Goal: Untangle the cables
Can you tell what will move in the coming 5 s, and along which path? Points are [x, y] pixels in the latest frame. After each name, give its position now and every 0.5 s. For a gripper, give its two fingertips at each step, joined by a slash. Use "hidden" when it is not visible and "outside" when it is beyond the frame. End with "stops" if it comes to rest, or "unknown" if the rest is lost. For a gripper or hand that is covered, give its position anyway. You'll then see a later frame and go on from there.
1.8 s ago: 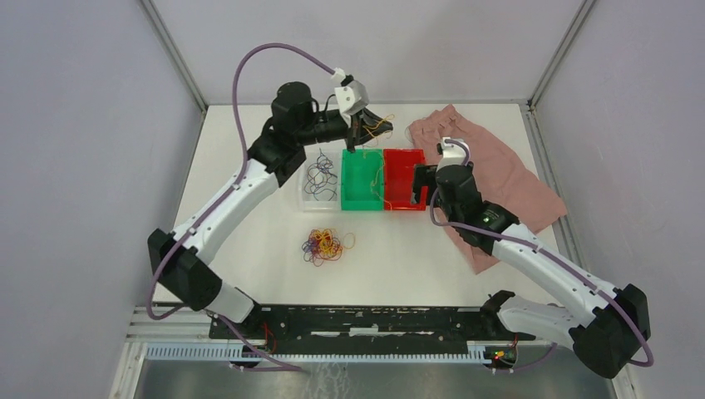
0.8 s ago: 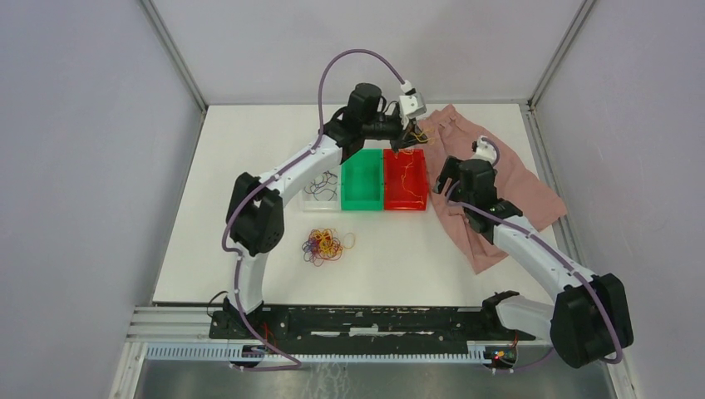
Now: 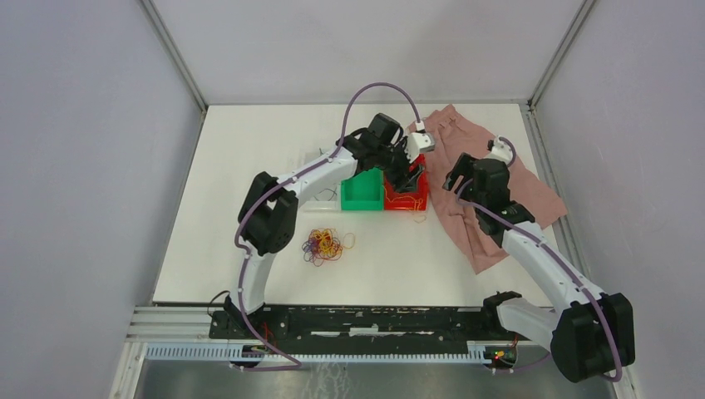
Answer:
yellow cable: [410, 198] [405, 193] [401, 187] [402, 187] [404, 187] [404, 187] [405, 183] [405, 183] [411, 184] stops
robot's left gripper: [410, 174]/[417, 191] [393, 148]/[403, 166] [343, 124]/[355, 139] [337, 134]/[348, 151] [335, 140]/[346, 157] [332, 142]/[343, 160] [325, 138]/[336, 156] stops
robot's right gripper: [449, 175]/[474, 184] [424, 182]/[446, 188] [402, 213]/[423, 213] [410, 206]/[410, 206] [407, 181]/[407, 181] [399, 187]/[408, 184] [395, 162]/[412, 158] [386, 155]/[393, 155] [394, 156]/[395, 156] [401, 159]/[403, 159] [402, 172]/[402, 172]

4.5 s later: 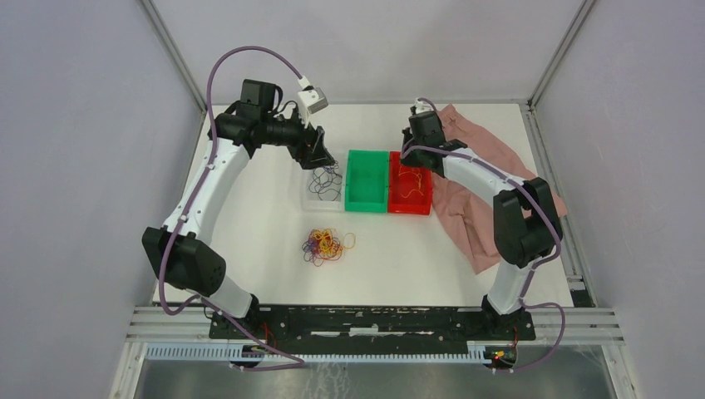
yellow cable: [325, 244] [325, 244] [325, 244] [325, 244] [325, 244] [325, 244] [326, 245] [339, 243] [348, 244] [348, 250] [348, 252]
yellow cable: [324, 244] [324, 244] [324, 244] [324, 244] [324, 244] [324, 244] [326, 245] [339, 244] [348, 245] [348, 252] [348, 254]
red cable: [328, 245] [328, 245] [328, 245] [328, 245] [328, 245] [326, 245] [327, 247] [339, 245] [348, 247] [349, 254] [348, 256]
purple cable: [316, 249] [316, 249] [316, 249] [316, 249] [316, 249] [316, 249] [317, 251] [337, 251] [353, 254] [355, 260] [352, 262]
robot's left gripper: [324, 144]/[334, 161] [324, 143]/[334, 161] [324, 143]/[334, 161] [319, 141]/[330, 159] [297, 150]/[309, 165] [295, 165]/[306, 181] [295, 165]/[306, 181] [315, 195]/[320, 214] [326, 214]/[328, 237] [333, 217]/[336, 227] [335, 215]/[337, 226]
robot's right gripper: [402, 159]/[402, 159] [402, 174]/[402, 174] [397, 178]/[407, 178] [396, 150]/[411, 151] [354, 210]/[368, 203] [347, 242]/[358, 233] [351, 236]/[351, 236] [342, 211]/[342, 211] [336, 208]/[336, 208] [341, 216]/[341, 216] [344, 217]/[344, 217]

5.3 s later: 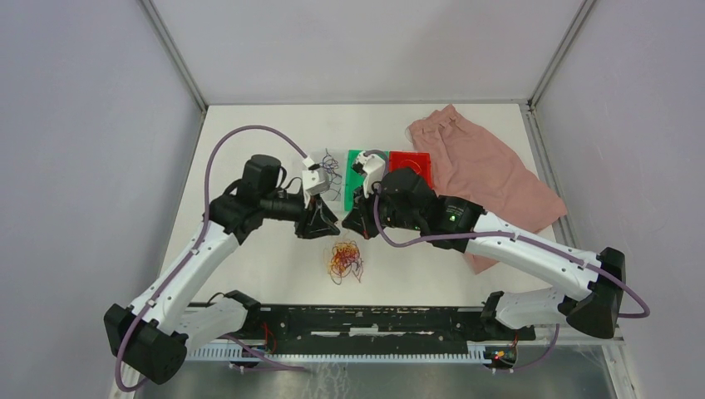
yellow cable: [346, 256] [345, 248] [339, 244] [343, 247] [343, 233] [349, 206] [355, 180] [359, 182] [382, 186] [403, 183] [406, 187]
purple cable: [348, 262] [337, 258] [334, 260] [341, 263] [347, 250] [356, 247] [362, 253] stops
robot's left gripper: [338, 222]/[340, 231] [338, 220]/[338, 220] [340, 212]/[340, 212] [340, 214]/[340, 214] [343, 195]/[343, 195] [342, 177]/[342, 177] [337, 149]/[337, 149] [349, 166]/[349, 166] [381, 166]/[381, 166] [405, 151]/[405, 151] [406, 166]/[406, 166]
robot's right gripper: [343, 223]/[343, 223] [340, 229]/[341, 229] [352, 230]/[367, 219] [335, 225]/[350, 213] [324, 227]/[336, 217] [327, 223]/[340, 215] [342, 236]/[355, 229] [377, 194]/[397, 190] [439, 185]/[461, 190] [454, 179]/[475, 187] [458, 180]/[477, 189]

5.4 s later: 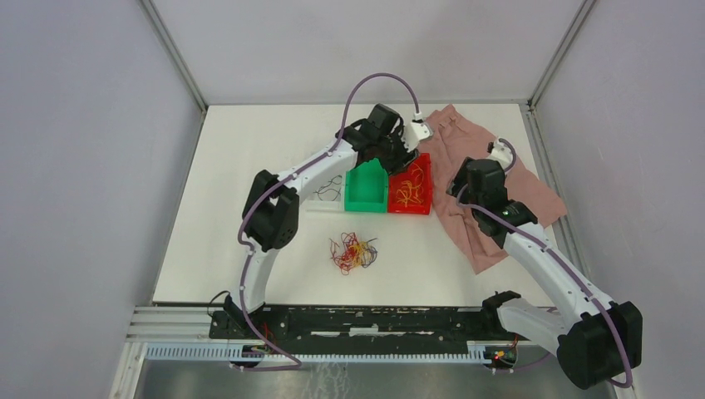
yellow cable: [357, 252] [357, 252] [357, 252] [357, 252] [357, 253] [357, 253] [356, 254] [354, 253] [354, 251] [351, 253] [328, 260]
red cable: [349, 254] [349, 254] [349, 254] [349, 254] [349, 254] [348, 254] [348, 254] [347, 253] [347, 252] [351, 256] [329, 263]
purple cable: [362, 251] [362, 251] [362, 251] [362, 251] [362, 252] [362, 252] [362, 252] [361, 252] [361, 251] [356, 252] [327, 261]
robot's left gripper: [401, 159]/[407, 171] [378, 147]/[389, 168] [351, 172]/[358, 194] [347, 214]/[348, 234] [354, 221]/[353, 241] [346, 218]/[346, 235] [320, 204]/[324, 223] [320, 204]/[324, 223] [319, 204]/[324, 224] [328, 200]/[330, 224] [337, 214]/[338, 231]
robot's right gripper: [454, 181]/[472, 189] [426, 183]/[436, 186] [397, 193]/[399, 193] [402, 192]/[403, 192] [394, 189]/[405, 190] [379, 204]/[393, 197] [355, 254]/[364, 245] [362, 245]/[366, 241] [364, 241]/[364, 241] [343, 226]/[343, 226] [328, 226]/[328, 226]

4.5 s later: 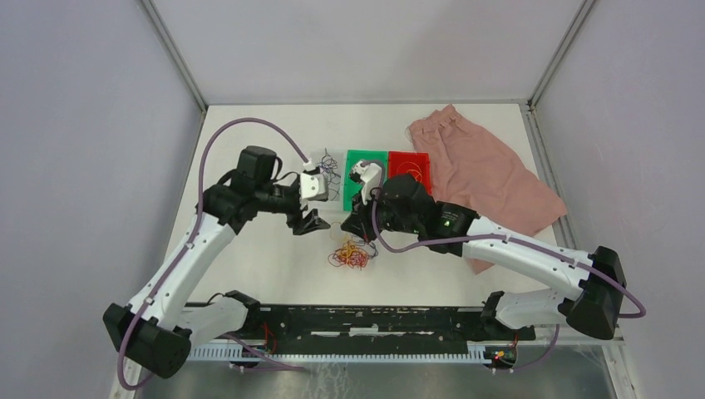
yellow cable: [350, 254] [326, 260] [334, 248] [334, 234] [331, 218] [328, 194] [323, 168] [301, 142] [287, 168] [311, 154] [310, 146]
red cable: [351, 256] [327, 263] [338, 255] [340, 251] [336, 244] [331, 235] [337, 220] [319, 226] [303, 271] [341, 236] [327, 235]
purple cable: [356, 252] [325, 261] [337, 252] [341, 249] [339, 245] [340, 242] [338, 220] [320, 231] [303, 286] [345, 235] [338, 238]
robot's left gripper: [328, 201]/[331, 225] [337, 215]/[338, 229] [338, 215]/[338, 215] [340, 197]/[340, 197] [346, 181]/[346, 181] [349, 156]/[349, 156] [338, 106]/[338, 106] [303, 36]/[303, 36] [305, 62]/[305, 62] [320, 76]/[320, 76] [325, 71]/[325, 71]
robot's right gripper: [342, 226]/[342, 226] [328, 226]/[328, 226] [334, 225]/[343, 215] [340, 218]/[351, 210] [328, 222]/[339, 215] [327, 224]/[335, 220] [334, 231]/[342, 227] [338, 238]/[347, 234] [340, 229]/[353, 215] [318, 224]/[328, 200] [314, 209]/[324, 198]

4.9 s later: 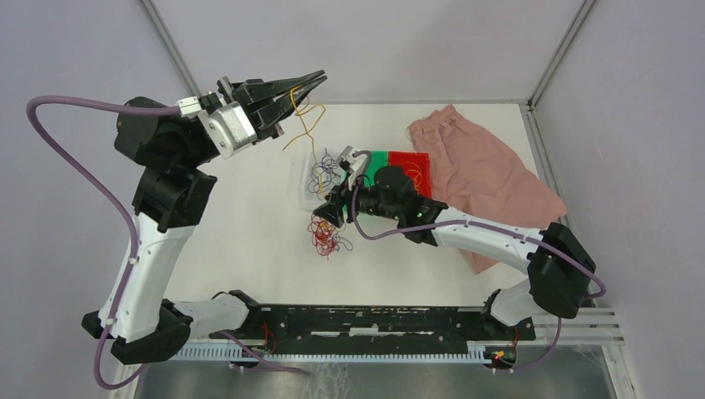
yellow cable: [312, 149] [298, 130] [265, 105] [229, 143] [288, 152] [334, 153] [369, 147] [393, 147] [396, 144] [401, 138] [413, 138]
red cable: [324, 236] [345, 230] [357, 247] [344, 260] stops
purple cable: [336, 239] [349, 228] [352, 237] stops
robot's left gripper: [326, 73]/[326, 73] [306, 38]/[306, 38] outside outside [285, 25]/[285, 25] [327, 67]/[327, 67] [369, 73]/[369, 73] [405, 58]/[405, 58] [423, 58]/[423, 58] [425, 37]/[425, 37] [427, 44]/[427, 44]
robot's right gripper: [314, 211]/[324, 198] [316, 216]/[324, 207] [326, 237]/[339, 228] [326, 239]/[341, 230] [310, 196]/[325, 182] [326, 182]/[344, 172] [394, 162]/[416, 161] [420, 166]/[442, 168] [429, 164]/[450, 168] [423, 168]/[444, 172] [423, 167]/[443, 172]

